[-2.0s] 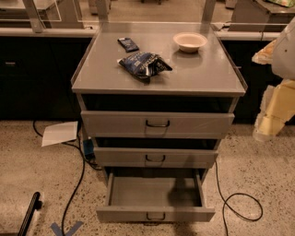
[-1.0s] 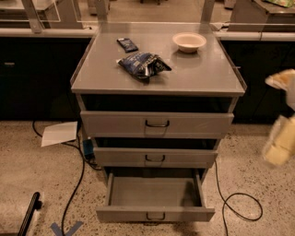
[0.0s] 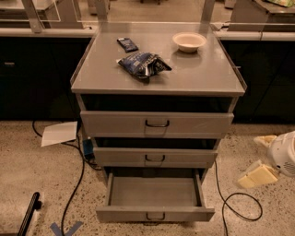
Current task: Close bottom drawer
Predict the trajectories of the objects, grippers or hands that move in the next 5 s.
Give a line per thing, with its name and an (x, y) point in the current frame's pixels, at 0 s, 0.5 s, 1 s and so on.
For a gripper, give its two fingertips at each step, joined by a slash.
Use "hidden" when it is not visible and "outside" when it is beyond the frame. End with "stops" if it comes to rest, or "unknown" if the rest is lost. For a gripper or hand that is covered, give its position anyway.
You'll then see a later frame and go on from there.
robot gripper with yellow fingers: (255, 140)/(238, 184) (246, 151)/(238, 175) (242, 159)/(237, 174) (237, 167)/(236, 174) (222, 184)/(222, 188) (209, 193)/(209, 196) (204, 193)/(204, 196) (204, 204)/(204, 207) (202, 212)/(202, 214) (198, 215)/(198, 218) (197, 216)/(197, 219)

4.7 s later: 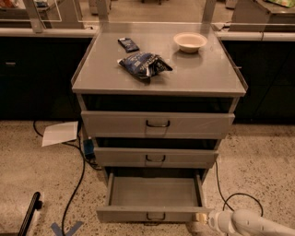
gray drawer with black handle: (155, 196) (155, 196) (155, 196) (155, 196) (155, 193) (155, 189) (155, 184) (155, 181) (155, 180) (155, 178) (155, 174)
robot gripper with yellow fingers: (196, 215)/(196, 218) (197, 217)/(197, 219) (195, 218)/(195, 221) (194, 217)/(194, 220) (191, 214)/(191, 217) (187, 209)/(188, 212) (186, 205)/(186, 208) (186, 200)/(186, 202) (186, 197)/(186, 199) (186, 194)/(186, 197) (185, 190)/(185, 193)

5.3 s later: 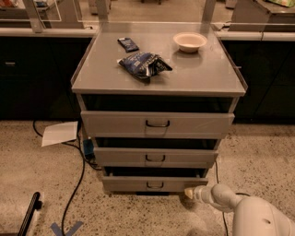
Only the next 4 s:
robot gripper with yellow fingers: (185, 190)/(185, 193) (184, 189)/(184, 191) (183, 186)/(183, 189) (184, 186)/(184, 189) (184, 186)/(184, 189) (186, 192)/(187, 195) (189, 198)/(189, 201) (187, 198)/(187, 201) (185, 199)/(185, 201)

